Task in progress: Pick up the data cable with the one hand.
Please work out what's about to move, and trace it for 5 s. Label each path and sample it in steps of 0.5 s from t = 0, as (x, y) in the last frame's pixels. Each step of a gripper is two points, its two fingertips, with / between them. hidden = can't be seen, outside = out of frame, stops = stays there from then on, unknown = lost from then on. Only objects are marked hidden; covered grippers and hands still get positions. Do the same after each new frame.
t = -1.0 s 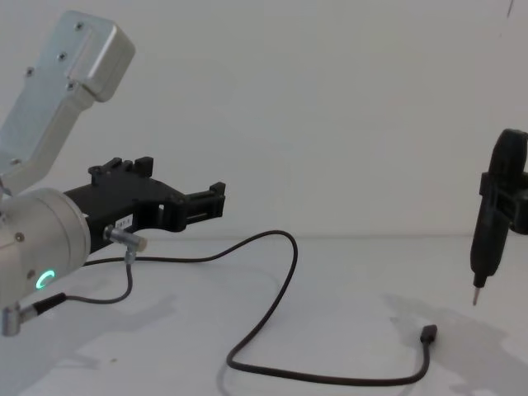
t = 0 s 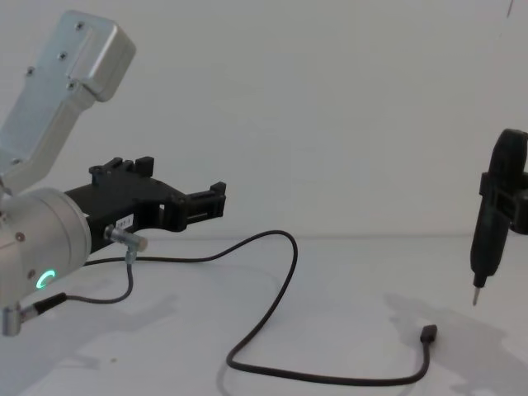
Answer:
black data cable: (273, 308) (273, 308) (273, 308) (273, 308) (273, 308) (273, 308) (273, 308) (272, 307) (267, 303) (263, 299) (262, 296)
black voltage tester pen: (497, 208) (497, 208) (497, 208) (497, 208) (497, 208) (497, 208) (497, 208) (497, 208) (497, 208) (497, 208) (502, 196)
left gripper: (220, 189)/(147, 164) (231, 196)/(159, 168) (245, 241)/(179, 201) (266, 274)/(206, 223) (308, 297)/(249, 239) (345, 340)/(286, 278) (375, 374)/(316, 307) (392, 394)/(333, 329) (379, 387)/(348, 349) (367, 379)/(354, 362) (356, 368)/(350, 358)
right gripper: (485, 186)/(510, 181) (485, 186)/(510, 181) (485, 186)/(510, 181) (485, 186)/(510, 181) (485, 186)/(510, 181) (485, 186)/(510, 181) (485, 186)/(510, 181) (485, 186)/(510, 181) (485, 186)/(510, 181) (485, 186)/(510, 181) (490, 174)/(514, 169)

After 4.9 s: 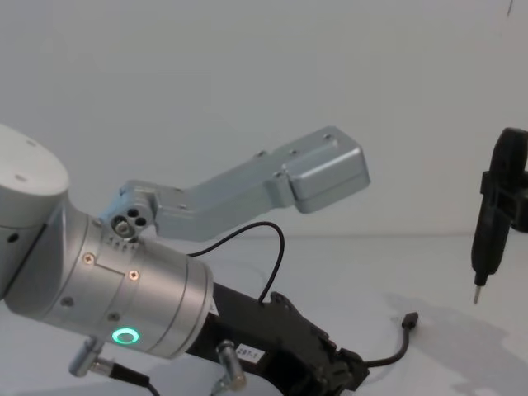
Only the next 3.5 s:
black data cable: (262, 298) (262, 287) (256, 276) (265, 277) (269, 279) stops
black voltage tester pen: (498, 206) (516, 156) (518, 117) (497, 104) (492, 130) (493, 154) (488, 158) (484, 161)
left gripper: (362, 375)/(356, 365) (332, 342)/(328, 333) (319, 323)/(316, 312) (341, 328)/(337, 318) (348, 329)/(345, 318) stops
right gripper: (486, 185)/(511, 179) (506, 130)/(526, 128) (515, 84)/(526, 86) (492, 69)/(510, 73) (483, 99)/(500, 101) (483, 125)/(500, 127) (478, 129)/(495, 131) (473, 133)/(491, 135)

